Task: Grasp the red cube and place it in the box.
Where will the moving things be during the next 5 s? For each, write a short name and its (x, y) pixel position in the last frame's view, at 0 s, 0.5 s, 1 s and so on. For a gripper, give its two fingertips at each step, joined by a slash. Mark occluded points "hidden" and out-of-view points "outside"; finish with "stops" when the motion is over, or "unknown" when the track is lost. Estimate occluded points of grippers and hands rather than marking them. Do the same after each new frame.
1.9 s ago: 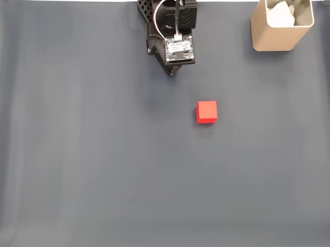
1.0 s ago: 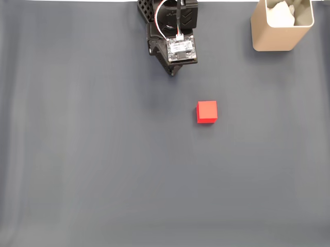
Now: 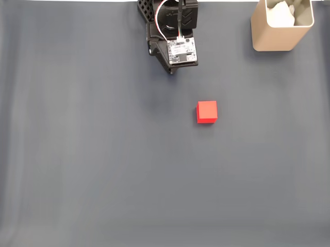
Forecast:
black robot gripper: (170, 73)/(172, 74) (168, 90)/(171, 90) (181, 93)/(185, 93) (205, 84)/(210, 84) (221, 77)/(228, 77) (221, 80)/(235, 80) (212, 86)/(242, 81) (202, 91)/(248, 82) (194, 96)/(253, 85) (193, 100)/(250, 91) (192, 104)/(247, 97)

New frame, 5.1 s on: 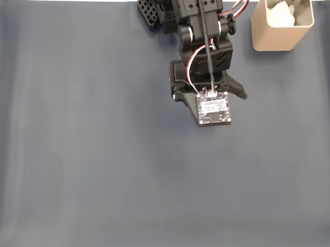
red cube: hidden hidden hidden hidden hidden (207, 112) (208, 113) (209, 113) (213, 112) (229, 93) (258, 47)
black robot gripper: (191, 104)/(246, 98) (192, 109)/(246, 103) (192, 110)/(245, 104) (194, 111)/(247, 105) (196, 112)/(250, 105) (199, 114)/(253, 103) (199, 114)/(246, 105) (199, 114)/(219, 111) (203, 113)/(222, 109) (220, 96)/(238, 89) (251, 53)/(266, 40)

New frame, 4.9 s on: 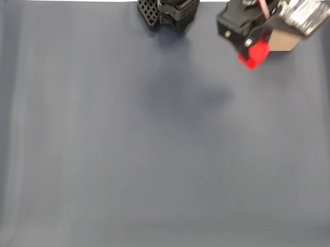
red cube: (254, 54) (274, 22) (284, 7) (294, 4) (299, 3) (300, 1) (298, 2) (292, 2) (280, 11) (278, 19) (277, 20)
black robot gripper: (246, 59)/(263, 47) (270, 27)/(280, 13) (283, 12)/(289, 1) (294, 8)/(298, 0) (300, 6)/(302, 0) outside (300, 3)/(302, 0) (293, 5)/(295, 0) (298, 4)/(301, 0) (298, 6)/(302, 0) (296, 10)/(300, 0)

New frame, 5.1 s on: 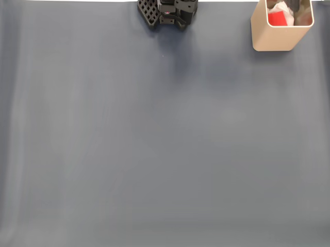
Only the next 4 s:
black robot gripper: (295, 11)/(299, 0) (252, 75)/(255, 73) (206, 87)/(210, 86) (161, 99)/(164, 99) (164, 93)/(167, 94) (170, 84)/(173, 84) (172, 77)/(175, 78) stops

